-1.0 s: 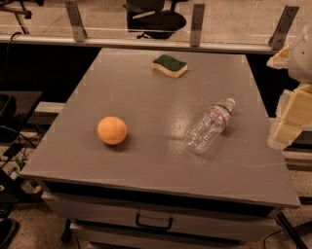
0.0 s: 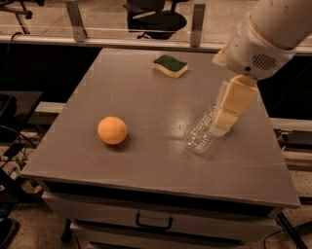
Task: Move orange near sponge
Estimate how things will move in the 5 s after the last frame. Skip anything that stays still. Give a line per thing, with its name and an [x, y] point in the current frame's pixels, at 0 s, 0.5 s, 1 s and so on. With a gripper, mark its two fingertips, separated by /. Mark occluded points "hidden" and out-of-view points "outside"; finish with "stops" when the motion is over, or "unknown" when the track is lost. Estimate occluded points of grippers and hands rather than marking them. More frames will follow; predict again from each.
orange: [112, 130] [112, 130] [112, 130] [112, 130] [112, 130] [112, 130] [112, 130] [111, 130] [113, 121] [134, 100] [155, 79]
robot gripper: [217, 132]/[222, 94] [170, 135]/[173, 97] [131, 144]/[133, 106] [109, 159]/[112, 119] [106, 162]/[109, 122] [109, 160]/[112, 121] [114, 156]/[117, 118] [115, 147]/[116, 120] [117, 135]/[118, 112] [135, 113]/[137, 93] [154, 90]/[156, 73]

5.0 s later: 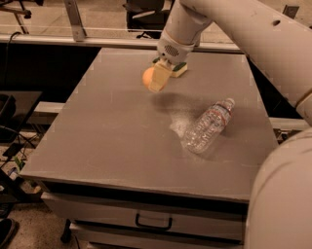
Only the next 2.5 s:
orange: [155, 79] [161, 79] [168, 79] [173, 80] stops
robot gripper: [154, 90]/[156, 73] [159, 90]/[162, 73] [165, 89]/[168, 73] [169, 90]/[172, 73] [165, 94]/[172, 72] [161, 97]/[172, 71]

